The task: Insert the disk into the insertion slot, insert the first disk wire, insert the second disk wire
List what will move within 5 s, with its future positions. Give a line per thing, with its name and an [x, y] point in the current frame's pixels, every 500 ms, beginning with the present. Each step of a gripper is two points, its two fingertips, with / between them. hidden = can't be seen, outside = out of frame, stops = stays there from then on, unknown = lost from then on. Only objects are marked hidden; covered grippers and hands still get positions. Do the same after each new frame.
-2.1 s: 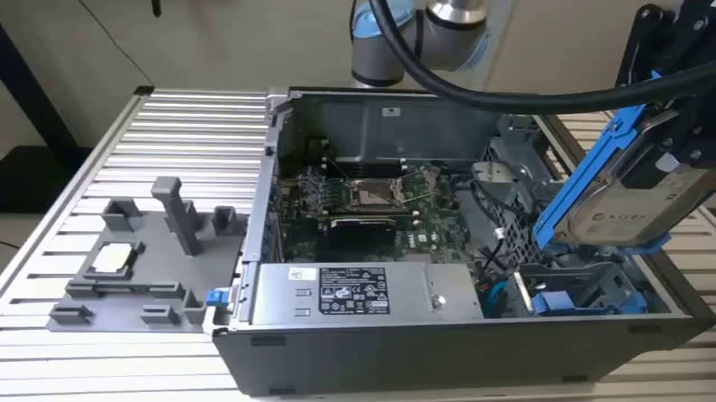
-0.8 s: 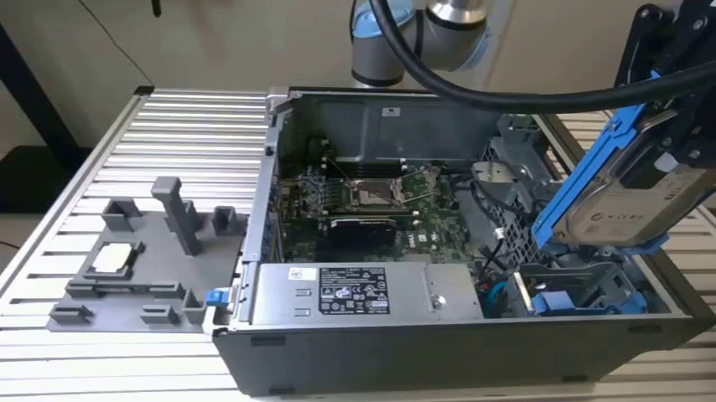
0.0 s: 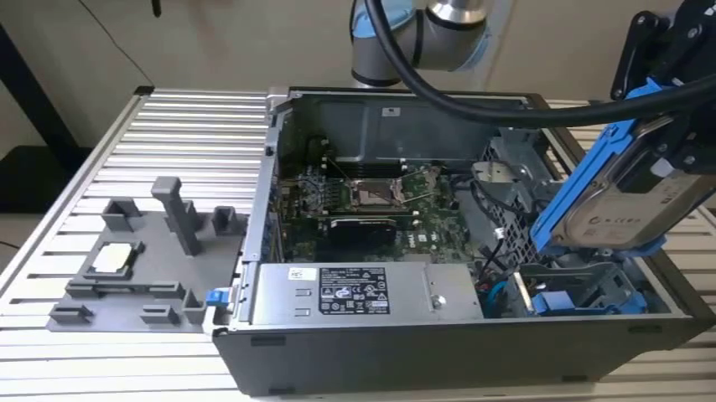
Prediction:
hard disk in blue caddy: [635, 189] [632, 194] [629, 198] [626, 203] [625, 205] [624, 207] [623, 209] [621, 213] [619, 216] [617, 219] [616, 222]
gripper: [614, 168]/[631, 188] [611, 173]/[628, 193] [610, 178]/[627, 199] [606, 185]/[623, 206] [603, 191]/[618, 211] [602, 192]/[618, 212] [601, 193]/[617, 213] [599, 196]/[614, 216] [596, 200]/[611, 220] [594, 204]/[609, 224] [593, 208]/[608, 228]

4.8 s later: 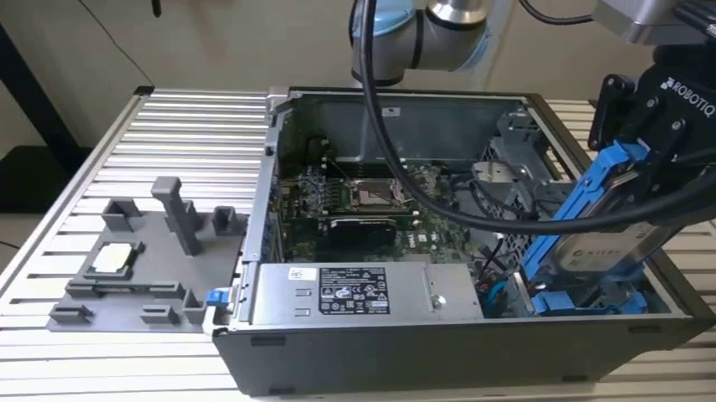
hard disk in blue caddy: [616, 221] [615, 224] [613, 227] [612, 230] [609, 234] [606, 238] [605, 240] [604, 242] [601, 247] [598, 251] [597, 253]
gripper: [593, 207]/[608, 227] [594, 210]/[609, 231] [594, 215]/[609, 235] [591, 219]/[604, 239] [587, 224]/[601, 244] [585, 228]/[598, 248] [586, 229]/[599, 249] [582, 233]/[595, 253] [578, 239]/[590, 259] [574, 244]/[586, 264] [573, 245]/[585, 265]

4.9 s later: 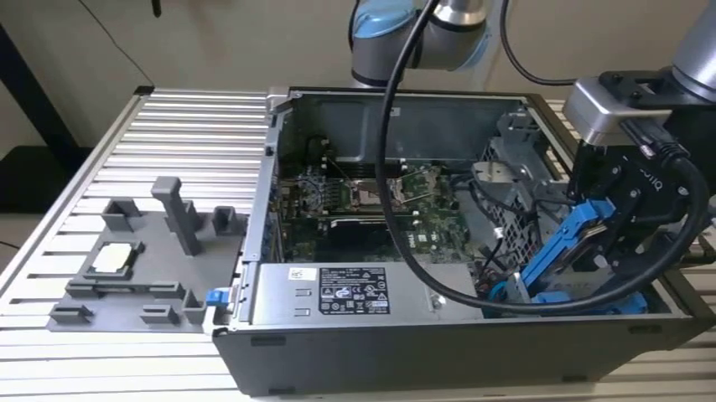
hard disk in blue caddy: [597, 252] [595, 257] [591, 263] [583, 271] [575, 278] [567, 286] [563, 290] stops
gripper: [573, 245]/[585, 265] [571, 242]/[587, 268] [572, 236]/[591, 268] [572, 236]/[588, 264] [573, 240]/[584, 259] [570, 239]/[581, 259] [568, 235]/[583, 262] [575, 227]/[591, 253] [578, 222]/[594, 248] [585, 216]/[601, 241] [590, 208]/[606, 233]

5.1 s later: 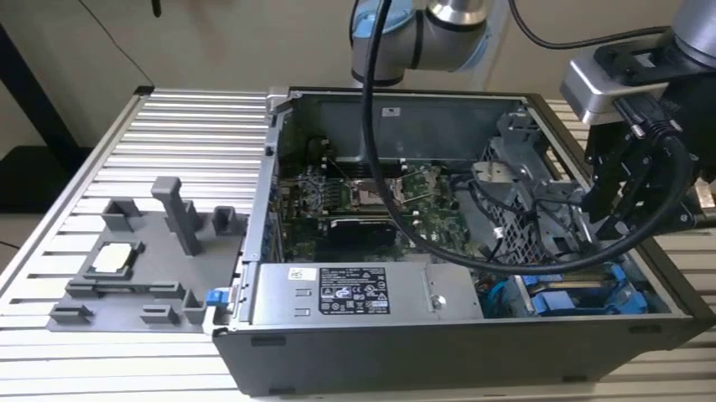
gripper: [592, 207]/[608, 232] [594, 200]/[610, 224] [592, 198]/[609, 222] [595, 203]/[614, 227] [594, 204]/[612, 227] [593, 205]/[611, 227] [598, 212]/[606, 222] [600, 215]/[606, 222] [603, 218]/[609, 225] [606, 220]/[612, 227] [608, 223]/[614, 230]

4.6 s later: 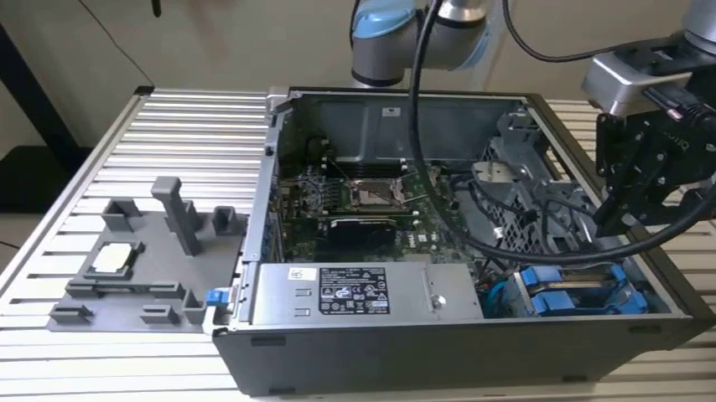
gripper: [606, 221]/[612, 228] [608, 223]/[614, 230] [609, 225]/[615, 232] [609, 226]/[616, 233] [607, 228]/[613, 235] [605, 230]/[611, 238] [604, 233]/[610, 240] [606, 236]/[612, 244] [607, 240]/[613, 247] stops

